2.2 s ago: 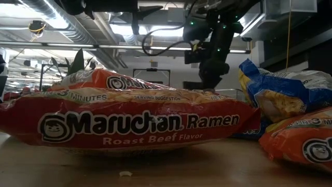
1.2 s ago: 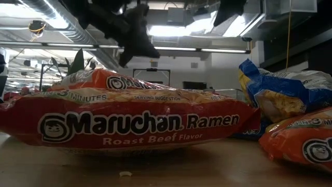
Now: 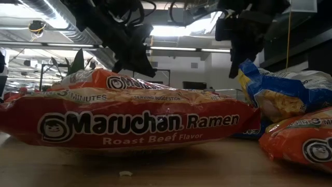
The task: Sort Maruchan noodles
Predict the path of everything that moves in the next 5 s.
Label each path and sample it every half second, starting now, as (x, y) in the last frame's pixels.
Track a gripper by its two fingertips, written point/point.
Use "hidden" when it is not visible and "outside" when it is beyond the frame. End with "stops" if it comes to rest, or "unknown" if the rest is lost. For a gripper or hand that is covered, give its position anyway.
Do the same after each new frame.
blue and white ramen packet: (292, 92) (292, 92) (292, 92) (292, 92) (292, 92) (292, 92) (291, 92) (290, 92) (289, 92) (272, 96) (248, 104)
orange and yellow ramen packet: (319, 139) (319, 139) (319, 139) (319, 139) (319, 139) (320, 139) (322, 141) (324, 143) (325, 145) stops
robot's left gripper: (155, 75)/(155, 75) (155, 75)/(155, 75) (155, 75)/(155, 75) (155, 75)/(155, 75) (158, 69)/(158, 69) (161, 65)/(162, 63) (161, 66)/(163, 63) (160, 66)/(162, 63) (160, 67)/(162, 64) (163, 63)/(165, 60) (163, 59)/(165, 56)
robot's right gripper: (230, 74)/(230, 74) (217, 87)/(217, 87) (211, 98)/(211, 98) (212, 100)/(212, 100) (271, 64)/(271, 64) (316, 89)/(316, 100) (308, 98)/(311, 121) (321, 111)/(318, 133) (320, 116)/(319, 124) (287, 84)/(286, 90) (227, 47)/(227, 51)

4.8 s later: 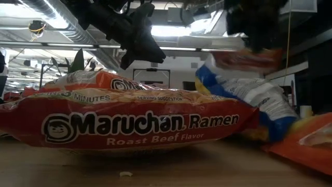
blue and white ramen packet: (248, 103) (248, 105) (249, 106) (249, 108) (249, 108) (249, 108) (249, 108) (249, 108) (250, 108) (252, 111) (252, 111)
red ramen packet: (247, 60) (225, 70) (203, 79) (186, 87) (187, 88) hidden hidden hidden hidden hidden hidden
robot's left gripper: (164, 60)/(165, 57) (158, 51)/(159, 47) (149, 40)/(151, 37) (148, 43)/(150, 40) (148, 43)/(150, 40) (148, 43)/(150, 40) (145, 43)/(146, 39) stops
robot's right gripper: (253, 52)/(252, 58) (203, 64)/(203, 67) (192, 80)/(191, 83) (192, 84)/(191, 87) (194, 86)/(193, 90) (193, 85)/(192, 91) (204, 40)/(201, 54) (256, 58)/(242, 77) (258, 93)/(247, 116) (289, 80)/(277, 111) (275, 71)/(265, 107)

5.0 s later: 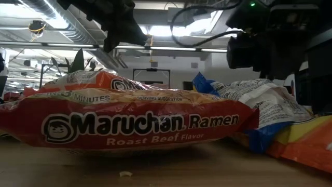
red roast beef ramen packet: (129, 122) (129, 122) (127, 122) (125, 121) (122, 121) (118, 121) stops
blue and white ramen packet: (252, 111) (252, 112) (253, 112) (254, 113) (255, 114) (261, 115) (265, 105) (215, 64) (190, 35) (171, 10) hidden
orange ramen packet: (107, 91) (107, 91) (104, 91) (100, 91) (96, 91) stops
red ramen packet: hidden hidden hidden hidden hidden hidden hidden (163, 83) (153, 79) (149, 88) (148, 92)
robot's left gripper: (145, 43)/(147, 40) (145, 43)/(147, 40) (145, 44)/(147, 40) (145, 44)/(147, 41) (145, 44)/(147, 41) (145, 44)/(147, 41) (146, 44)/(147, 40) (145, 30)/(146, 26) (140, 13)/(141, 9) (145, 1)/outside outside
robot's right gripper: (275, 71)/(265, 107) (266, 85)/(261, 117) (278, 82)/(262, 115) (288, 76)/(265, 119) (285, 81)/(261, 121) (289, 94)/(288, 96) (279, 63)/(279, 63) (225, 37)/(225, 37) (197, 17)/(197, 17) outside outside

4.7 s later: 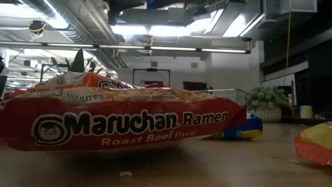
blue and white ramen packet: (163, 0) hidden hidden hidden hidden (167, 0) (166, 0) (164, 0) (161, 0) (160, 1) (158, 4)
robot's left gripper: (145, 3)/outside outside outside outside outside outside outside (157, 3)/outside (154, 6)/outside (153, 7)/outside (150, 7)/outside
robot's right gripper: outside outside outside outside outside outside outside outside outside outside outside/(175, 5)

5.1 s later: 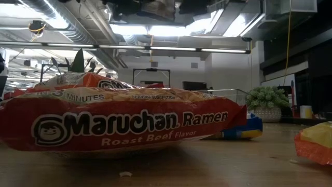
blue and white ramen packet: (157, 4) (151, 27) (145, 54) (139, 81) (138, 89) (136, 91) (138, 91) (138, 91) hidden hidden hidden
robot's left gripper: (149, 7)/outside (145, 26)/(149, 28) (135, 56)/(133, 63) (140, 74)/(136, 81) (146, 82)/(141, 90) (143, 84)/(138, 92) (145, 85)/(140, 92) (145, 84)/(140, 92) (144, 86)/(137, 95) (135, 89)/(126, 100) (130, 95)/(119, 105)
robot's right gripper: (180, 6)/(180, 11) (188, 14)/(189, 19) (189, 15)/(190, 19) (189, 15)/(190, 20) (191, 17)/(192, 22) (192, 17)/(192, 22) (191, 15)/(191, 21) (189, 12)/(189, 18) (182, 23)/(182, 30) (181, 22)/(180, 29) (177, 28)/(176, 35)

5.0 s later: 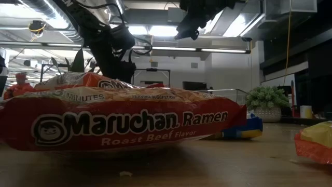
robot's left gripper: (130, 95)/(119, 105) (133, 89)/(121, 97) (131, 77)/(119, 83) (128, 59)/(121, 62) (130, 40)/(129, 41) (129, 40)/(126, 41) (118, 47)/(114, 47) (109, 29)/(107, 28) (112, 3)/outside stops
robot's right gripper: (177, 28)/(176, 35) (169, 34)/(168, 41) (163, 34)/(162, 41) (137, 56)/(139, 61) (126, 72)/(129, 76) (129, 83)/(132, 85) (129, 62)/(133, 64) (137, 61)/(140, 64) (113, 78)/(117, 79) (127, 97)/(132, 97) (134, 90)/(140, 90)

